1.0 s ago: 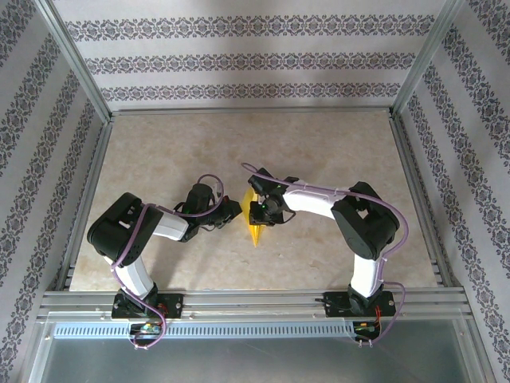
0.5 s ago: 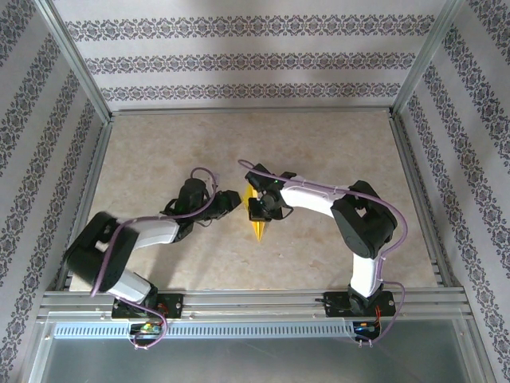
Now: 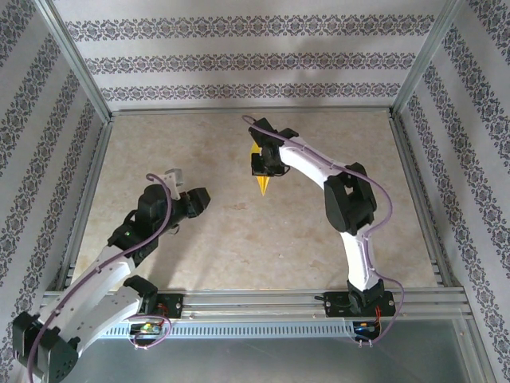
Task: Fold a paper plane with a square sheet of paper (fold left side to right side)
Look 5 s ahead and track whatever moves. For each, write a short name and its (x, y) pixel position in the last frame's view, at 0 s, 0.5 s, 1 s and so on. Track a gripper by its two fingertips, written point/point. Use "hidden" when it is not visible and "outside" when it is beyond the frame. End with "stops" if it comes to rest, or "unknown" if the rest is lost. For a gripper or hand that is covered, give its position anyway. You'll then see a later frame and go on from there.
robot's left gripper: (198, 194)/(208, 191) (177, 211)/(195, 207) (177, 213)/(195, 209) (176, 213)/(195, 209) (176, 212)/(195, 207) (164, 207)/(191, 200) (140, 197)/(171, 191) (132, 191)/(164, 186) stops
robot's right gripper: (262, 174)/(263, 174) (263, 174)/(265, 174) (260, 175)/(267, 175) (262, 175)/(271, 175) (262, 168)/(273, 169) (266, 164)/(286, 162) (313, 173)/(344, 174) (350, 183)/(380, 192) (347, 184)/(377, 191) (339, 189)/(367, 193) (333, 182)/(359, 183)

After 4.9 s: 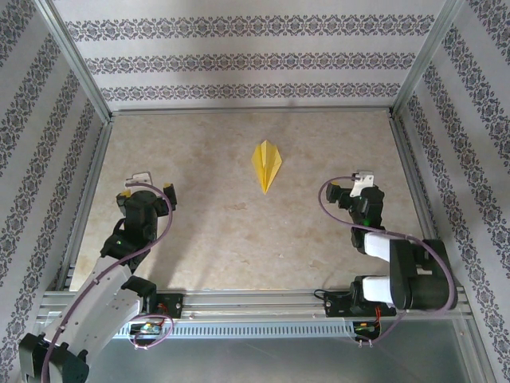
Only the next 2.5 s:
robot's left gripper: (132, 191)/(165, 186) (133, 196)/(164, 190) (136, 197)/(166, 192) (150, 188)/(178, 189) (153, 184)/(180, 185) (147, 175)/(175, 174)
robot's right gripper: (334, 182)/(361, 184) (331, 174)/(357, 175) stops

